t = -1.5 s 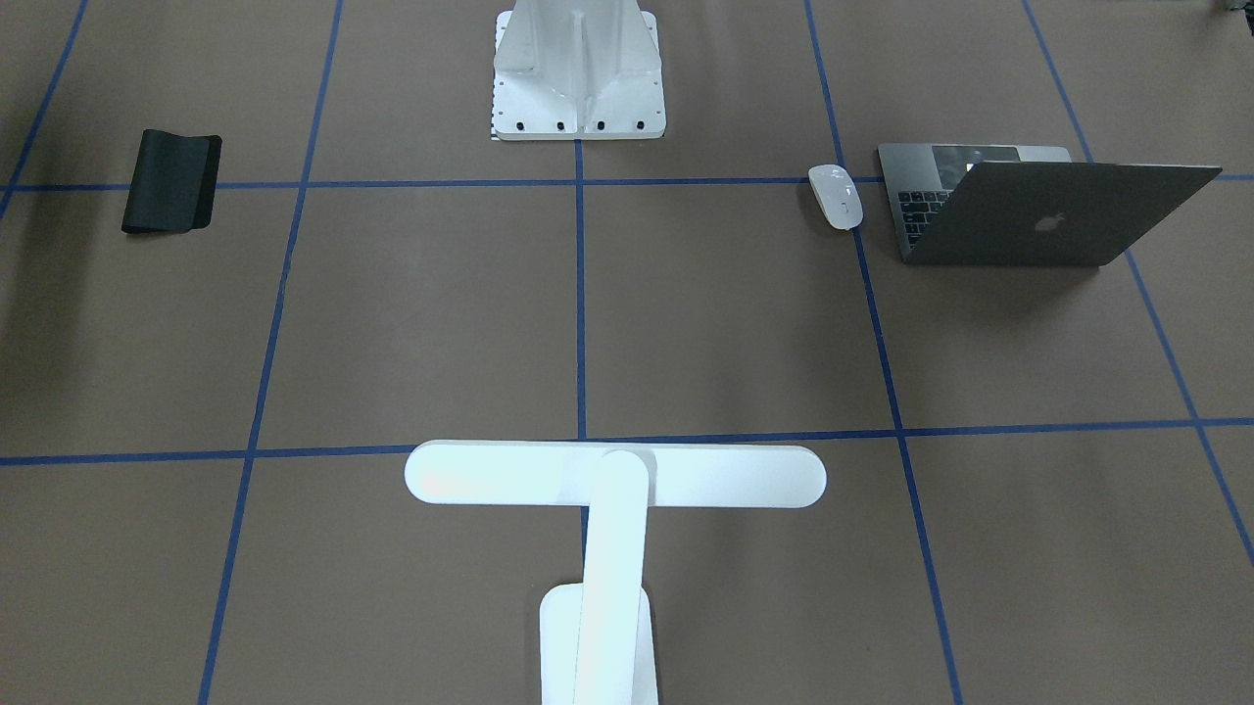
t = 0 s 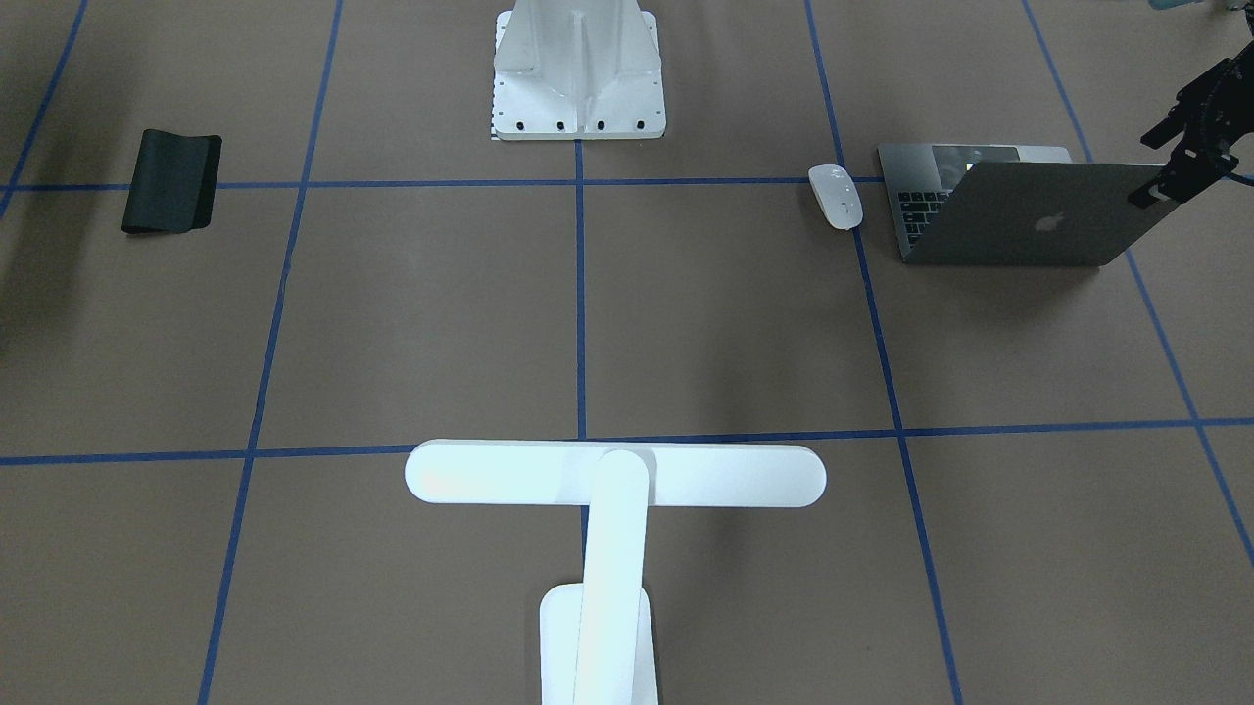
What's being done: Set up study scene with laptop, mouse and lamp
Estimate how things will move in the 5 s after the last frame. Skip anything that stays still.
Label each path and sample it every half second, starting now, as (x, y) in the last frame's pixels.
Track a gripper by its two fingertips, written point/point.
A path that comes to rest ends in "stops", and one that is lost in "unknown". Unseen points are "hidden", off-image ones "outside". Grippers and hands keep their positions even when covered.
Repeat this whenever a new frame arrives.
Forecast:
grey laptop: (1033, 206) (1033, 206) (1035, 205) (1043, 204) (1045, 199) (1029, 190) (972, 217) (884, 273) (797, 329) (735, 375) (703, 410)
robot's left gripper: (1148, 147)/(1136, 201) (1096, 152)/(1091, 211) (1072, 159)/(1069, 218) (1064, 186)/(1063, 204) (1051, 181)/(1050, 185) (1031, 165)/(1030, 169) (975, 172)/(975, 176) (865, 208)/(864, 213) (780, 292)/(780, 297) (725, 367)/(725, 373) (690, 422)/(690, 427)

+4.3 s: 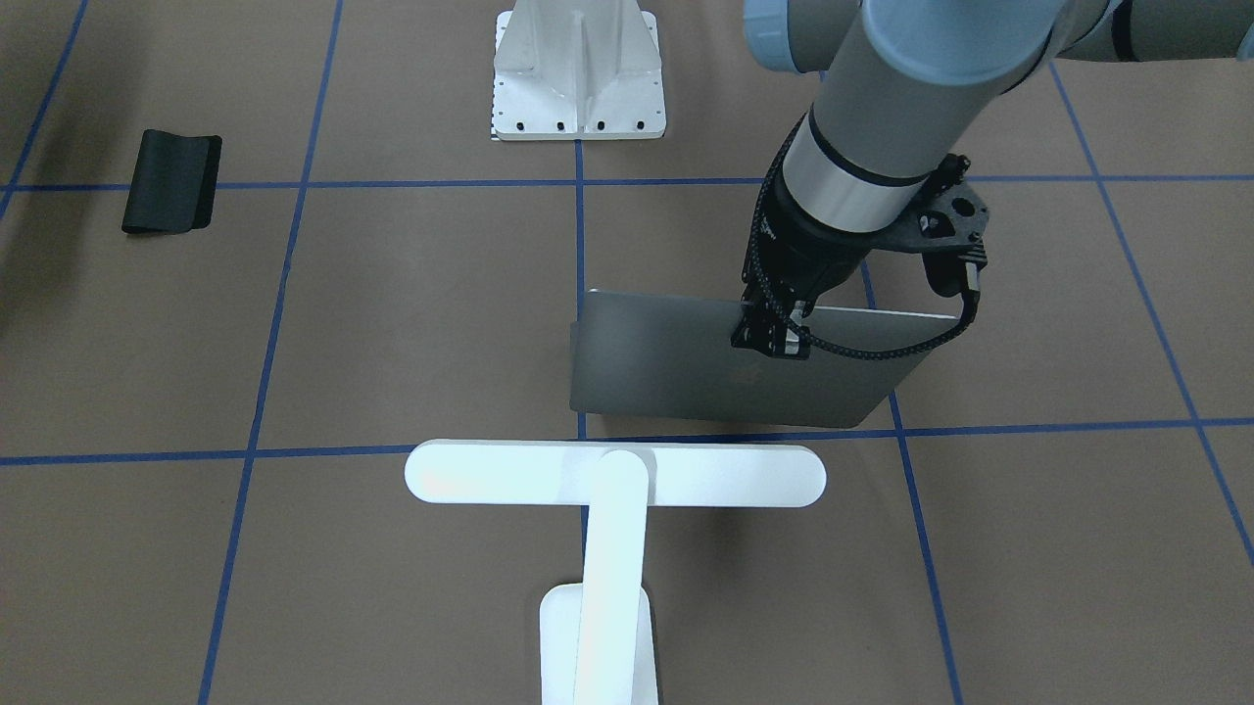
grey laptop: (749, 360) (717, 395) (688, 428) (686, 442) (685, 456) (683, 467) stops
robot's left gripper: (744, 337)/(744, 342) (708, 406)/(709, 411) (672, 425)/(672, 430) (653, 426)/(653, 431) (664, 457)/(664, 461) (673, 471)/(673, 476) (676, 459)/(680, 495) (740, 362)/(732, 419) (885, 247)/(853, 281) (972, 201)/(923, 211) (1006, 199)/(950, 193)
robot's right gripper: outside outside outside outside outside outside outside outside outside outside (27, 180)/outside

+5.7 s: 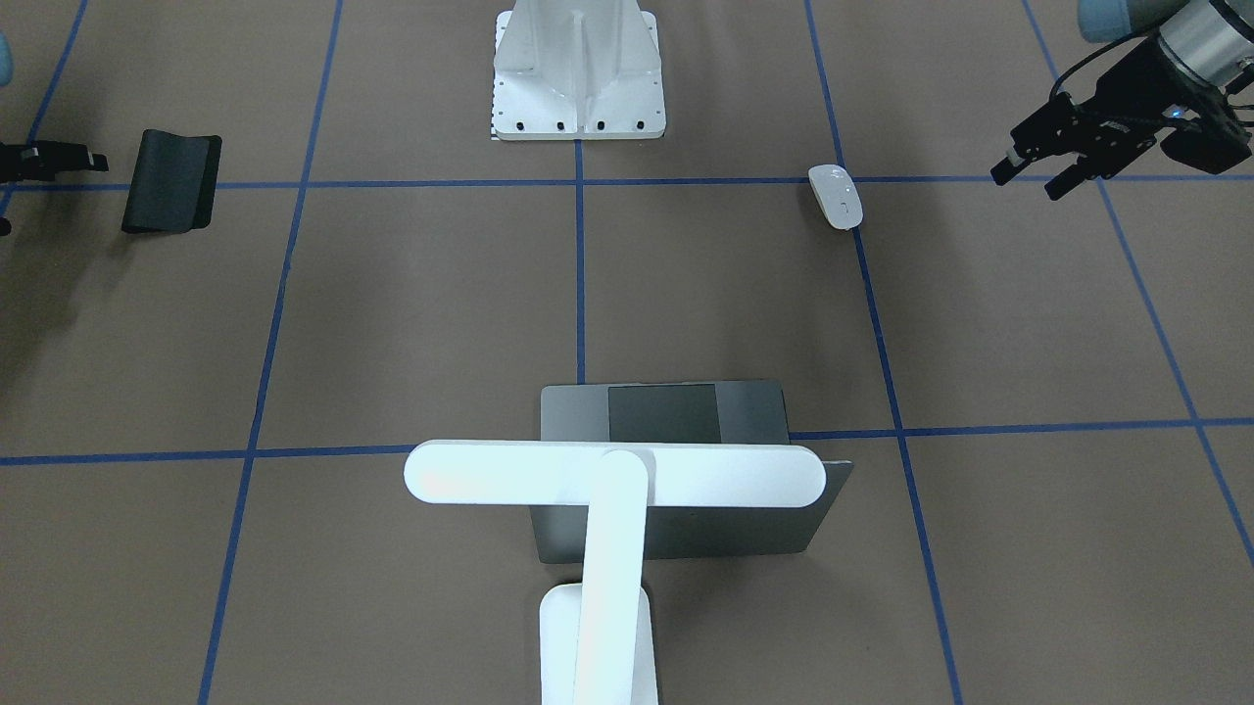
black mouse pad: (172, 180) (172, 180) (172, 180) (172, 180) (178, 182) (175, 207) (172, 236) (195, 274) (233, 315) (295, 320) (347, 327)
robot's left gripper: (1046, 196)/(995, 182) (1054, 189)/(1005, 173) (1057, 186)/(1007, 170) (1058, 184)/(1009, 167) (1058, 184)/(1009, 167) (1058, 179)/(1010, 160) (1077, 176)/(1028, 155) (1092, 180)/(1044, 159) (1127, 198)/(1078, 178) (1141, 199)/(1092, 180) (1155, 195)/(1105, 175)
robot's right gripper: (103, 163)/(54, 173) (147, 160)/(99, 176) (164, 162)/(115, 178) (167, 163)/(119, 174) (155, 167)/(145, 169) (155, 168)/(154, 168) (156, 197)/(155, 197) (182, 236)/(181, 236) (236, 268)/(235, 268) (302, 267)/(301, 267) (369, 271)/(368, 271)

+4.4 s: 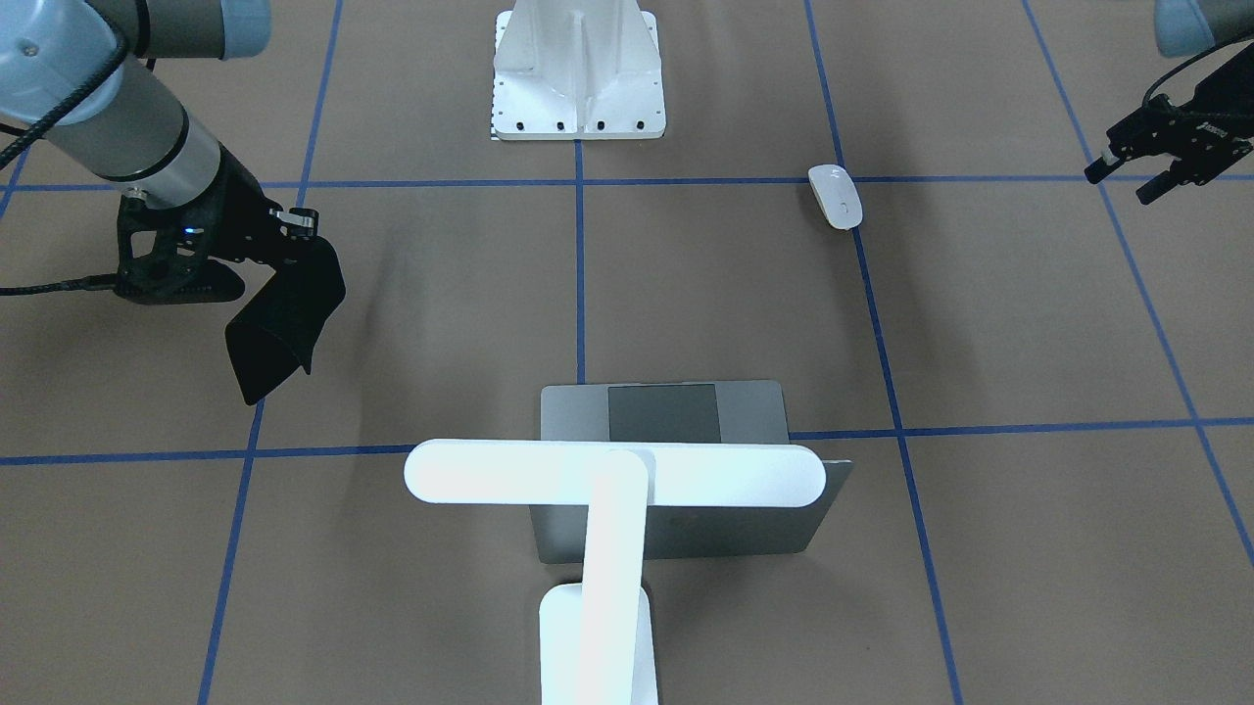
black mouse pad: (286, 319) (338, 326) (391, 333) (424, 358) (453, 388) stops
robot's left gripper: (1139, 199)/(1090, 180) (1153, 196)/(1103, 176) (1162, 192)/(1112, 173) (1165, 192)/(1115, 173) (1167, 193)/(1118, 179) (1124, 192)/(1080, 191) (1032, 192)/(987, 202) (925, 202)/(872, 219) (866, 189)/(810, 205) (863, 177)/(807, 193) (869, 178)/(813, 194)
robot's right gripper: (294, 267)/(292, 267) (358, 270)/(357, 270) (409, 281)/(408, 281) (435, 295)/(406, 295) (445, 301)/(363, 298) (378, 302)/(297, 296) (296, 266)/(213, 262) (267, 254)/(184, 253) (256, 253)/(173, 251) stops

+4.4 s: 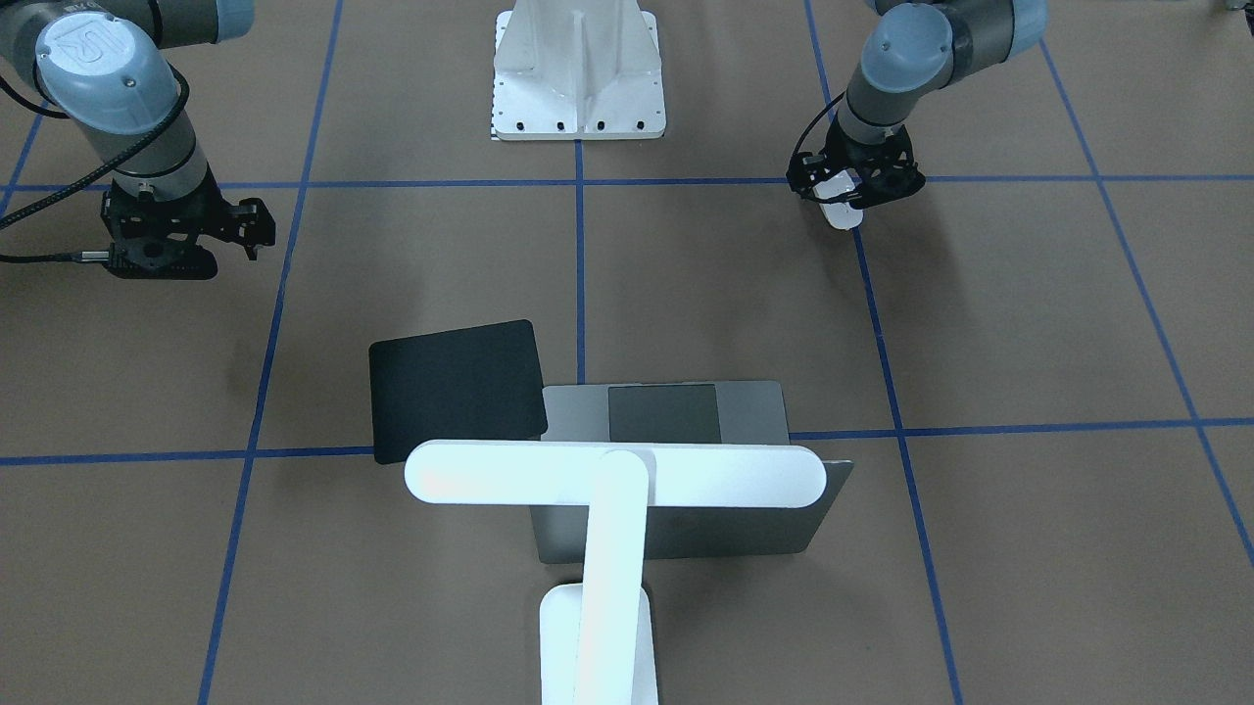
white computer mouse: (835, 196) (836, 196) (837, 196) (838, 196) (811, 199) (781, 202) (702, 207) (623, 216) (538, 262) (488, 296) (485, 315)
robot's left gripper: (861, 178)/(804, 194) (870, 177)/(813, 193) (867, 186)/(812, 201) (855, 191)/(819, 201) (845, 187)/(808, 197) (798, 195)/(759, 201) (711, 187)/(668, 191) (641, 210)/(594, 215) (552, 248)/(503, 256) (501, 308)/(452, 318) (501, 329)/(456, 339)
robot's right gripper: (250, 252)/(167, 251) (249, 252)/(166, 250) (248, 252)/(164, 251) (247, 253)/(164, 250) (231, 256)/(146, 255) (135, 278)/(39, 281) outside outside outside outside outside

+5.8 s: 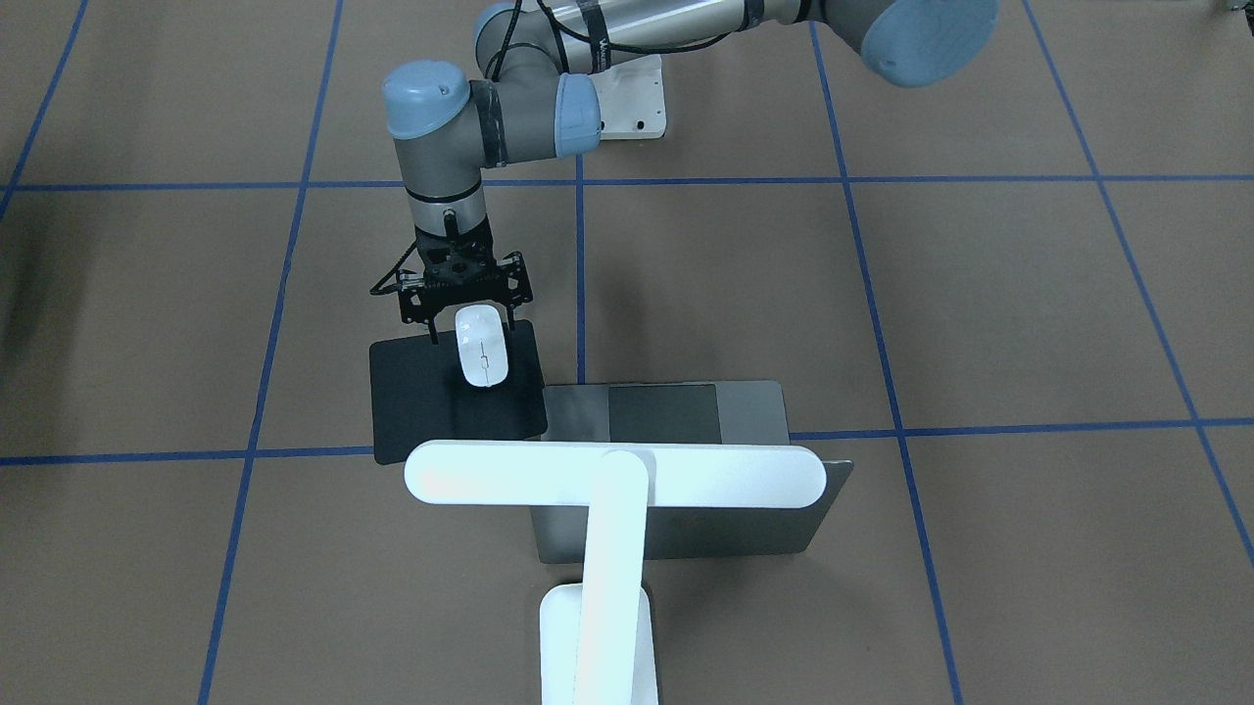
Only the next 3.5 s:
robot's left gripper: (508, 332)/(446, 343) (571, 280)/(495, 286) (736, 248)/(658, 254) (919, 287)/(838, 292) (1109, 304)/(1021, 304) (1250, 338)/(1163, 332) outside outside

